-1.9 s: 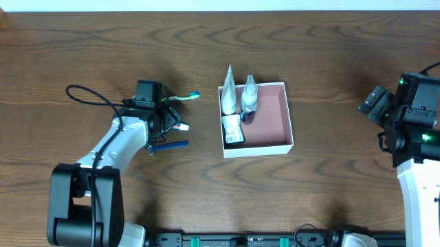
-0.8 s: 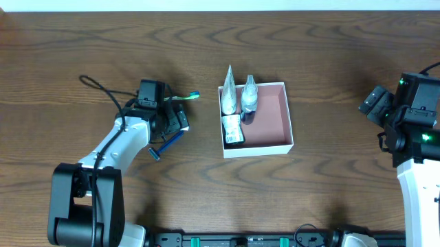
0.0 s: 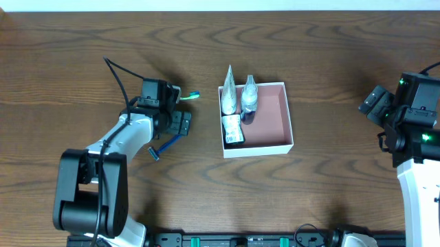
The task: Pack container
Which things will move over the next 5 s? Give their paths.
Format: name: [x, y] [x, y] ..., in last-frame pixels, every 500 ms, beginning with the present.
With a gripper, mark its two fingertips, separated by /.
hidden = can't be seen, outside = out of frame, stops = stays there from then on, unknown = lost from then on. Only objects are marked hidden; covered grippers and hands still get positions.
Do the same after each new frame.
teal toothpaste tube: hidden [165, 138] [161, 143] [161, 143] [161, 142] [160, 141] [159, 139] [161, 141] [163, 143] [176, 127] [226, 110]
blue disposable razor: [166, 145] [168, 146] [168, 146] [168, 146] [168, 146] [169, 146] [172, 155] [174, 161] [175, 161] [175, 162] hidden
robot's left gripper: [160, 115]/[189, 123] [159, 129]/[187, 135] [156, 142]/[185, 135] [158, 130]/[187, 126] [159, 126]/[186, 132] [158, 127]/[184, 137] [156, 128]/[182, 135] [158, 143]/[176, 144] [166, 134]/[167, 134] [172, 133]/[173, 133] [234, 107]/[235, 107]

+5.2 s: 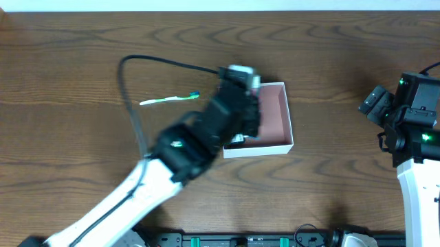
teal toothpaste tube: [254, 104] [259, 109] [264, 115] [269, 119] hidden hidden [259, 118] stops
robot's left gripper: [263, 105]/[264, 105] [282, 111]/[283, 111] [275, 112]/[276, 112] [269, 113]/[270, 113] [265, 111]/[271, 112] [277, 104]/[283, 106] [202, 122]/[219, 128] [155, 143]/[175, 143] [164, 160]/[183, 160] [167, 161]/[186, 161] [177, 163]/[178, 163]

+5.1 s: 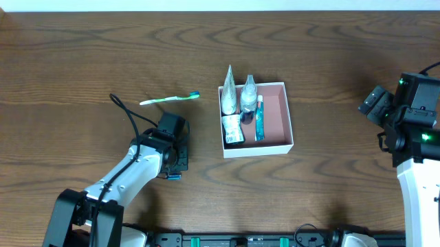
blue disposable razor: [175, 161] [195, 126] [245, 99] hidden hidden hidden hidden [276, 119] stops
robot's left gripper: [177, 163]/[178, 163] [201, 130]/[202, 130] [254, 106]/[255, 107] [284, 119]/[285, 119] [286, 115]/[287, 116] [286, 115]/[290, 116] [287, 109]/[296, 113] [206, 79]/[223, 82] [149, 60]/[167, 59] [160, 73]/[184, 86] [162, 82]/[181, 99]

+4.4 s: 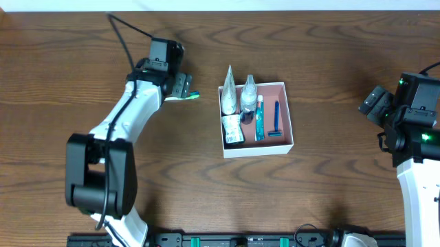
green and white toothbrush: [170, 99] [171, 102] [171, 106] [172, 110] [174, 117] [178, 125] [189, 118] [217, 89] [240, 83] [261, 94] [276, 104]
robot's left gripper: [158, 71]/[185, 81] [161, 79]/[181, 97] [167, 92]/[183, 106] [167, 102]/[184, 114] [174, 117]/[184, 123] [179, 123]/[183, 124] [181, 131]/[181, 131] [211, 88]/[212, 88] [280, 98]/[281, 99] [287, 109]/[288, 110] [281, 113]/[287, 114]

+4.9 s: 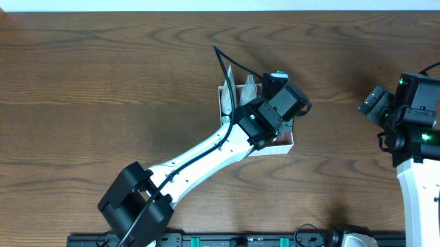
green and white toothbrush: [277, 103] [272, 110] [267, 117] [265, 120] stops
robot's left gripper: [283, 113]/[286, 114] [279, 113]/[289, 115] [252, 112]/[279, 127] [180, 165]/[217, 191] [189, 168]/[225, 185] [152, 150]/[187, 156] [124, 136]/[161, 137] [127, 139]/[162, 141] stops

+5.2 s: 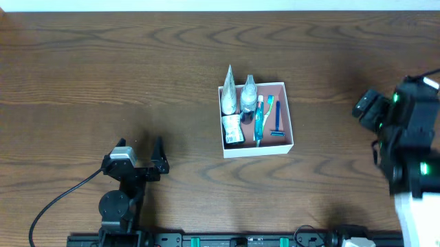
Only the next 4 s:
robot's right gripper: [369, 94]/[406, 115] [350, 124]/[383, 140] [327, 133]/[364, 132] [318, 139]/[354, 137] stops

